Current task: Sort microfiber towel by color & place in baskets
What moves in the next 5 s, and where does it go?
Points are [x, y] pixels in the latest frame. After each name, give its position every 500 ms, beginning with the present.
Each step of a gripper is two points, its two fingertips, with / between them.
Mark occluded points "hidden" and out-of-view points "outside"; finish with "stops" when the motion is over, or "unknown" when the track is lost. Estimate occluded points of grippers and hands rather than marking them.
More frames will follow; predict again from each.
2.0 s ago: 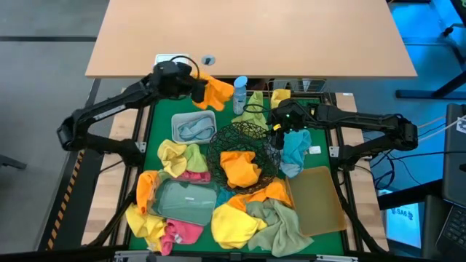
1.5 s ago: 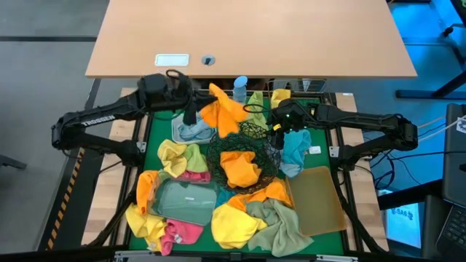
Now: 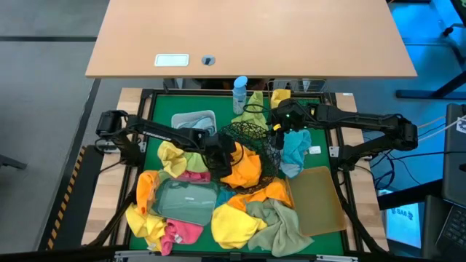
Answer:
robot's right gripper: [264, 133]/[266, 125] [264, 132]/[266, 124] [261, 117]/[264, 108] [260, 100]/[264, 93] [257, 108]/[259, 101] [254, 112]/[256, 104] [255, 113]/[257, 105] [257, 112]/[259, 105] [257, 112]/[259, 105] [257, 113]/[260, 106] [258, 110]/[258, 110]

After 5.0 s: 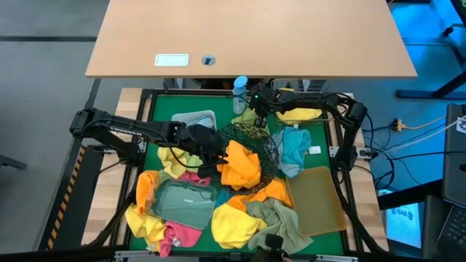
lime green microfiber towel: [252, 116] [252, 116] [252, 116] [252, 116] [252, 117] [252, 117] [252, 118] [251, 117] [247, 117] [244, 120] [257, 141]
robot's left gripper: [228, 157]/[228, 163] [228, 156]/[228, 162] [228, 156]/[228, 162] [228, 156]/[228, 162] [228, 156]/[228, 162] [228, 156]/[228, 162] [228, 156]/[227, 162] [219, 148]/[219, 154] [207, 145]/[207, 151] stops
robot's right gripper: [258, 110]/[258, 110] [255, 107]/[255, 106] [255, 108]/[255, 107] [252, 109]/[252, 107] [253, 115]/[254, 108] [255, 117]/[255, 111] [257, 115]/[257, 115] [258, 109]/[258, 109] [256, 105]/[256, 105] [254, 116]/[254, 116] [268, 144]/[268, 144]

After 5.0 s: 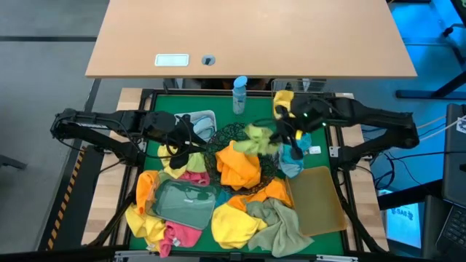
lime green microfiber towel: [257, 141] [286, 177] [302, 192] [313, 202] [313, 207] stops
robot's left gripper: [206, 144]/[206, 150] [206, 144]/[206, 150] [206, 144]/[206, 150] [206, 144]/[206, 150] [206, 144]/[206, 150] [206, 144]/[206, 150] [206, 144]/[206, 150] [213, 140]/[213, 146] stops
robot's right gripper: [268, 144]/[268, 144] [297, 173]/[297, 173] [316, 183]/[316, 182] [319, 199]/[319, 199] [319, 203]/[319, 203] [319, 205]/[321, 200] [327, 211]/[329, 201] [304, 212]/[304, 201] [292, 214]/[292, 203] [289, 217]/[290, 206] [290, 216]/[291, 212]

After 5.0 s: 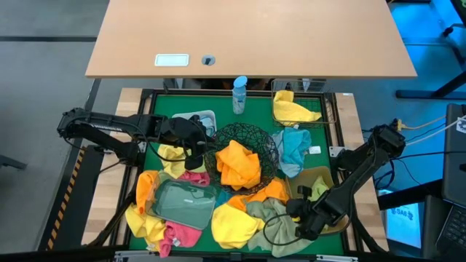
sage green microfiber towel: [278, 229] [279, 225] [284, 212] [294, 194] [310, 183] [330, 176] [324, 192] [312, 200] stops
robot's right gripper: [290, 216]/[291, 212] [294, 209]/[294, 209] [305, 185]/[305, 185] [316, 177]/[316, 177] [338, 167]/[338, 167] [360, 164]/[360, 164] [351, 179]/[351, 179] [327, 191]/[327, 191] [310, 203]/[310, 203] [309, 202]/[310, 200] [315, 202]/[317, 194]

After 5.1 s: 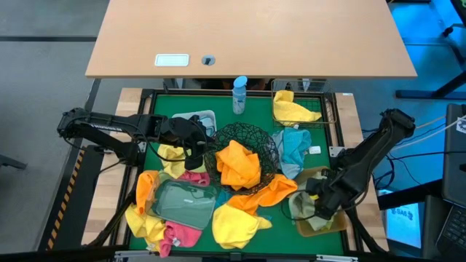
robot's right gripper: [316, 202]/[317, 194] [294, 202]/[294, 194] [290, 210]/[289, 202] [304, 204]/[305, 195] [310, 205]/[310, 196] [303, 176]/[304, 168] [299, 148]/[300, 140] [297, 148]/[298, 141] [296, 148]/[296, 141] [296, 149]/[296, 143] [296, 148]/[296, 147]

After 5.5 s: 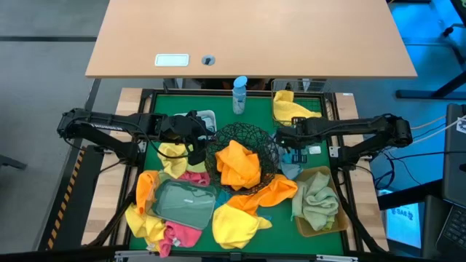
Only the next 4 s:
bright blue microfiber towel: [291, 146] [283, 137] [275, 133] [268, 134] [260, 134] [250, 128] [244, 123] [244, 125] [245, 128]
robot's left gripper: [215, 135]/[216, 141] [223, 136]/[224, 142] [242, 134]/[243, 141] [246, 128]/[248, 138] [252, 128]/[253, 141] [252, 123]/[254, 137] [249, 117]/[251, 124] [250, 121]/[250, 121] [245, 121]/[245, 121]
robot's right gripper: [293, 141]/[293, 141] [286, 129]/[286, 129] [273, 120]/[273, 120] [265, 123]/[265, 122] [256, 116]/[256, 115] [249, 113]/[249, 113] [246, 117]/[246, 117] [246, 118]/[246, 116] [256, 115]/[257, 104]

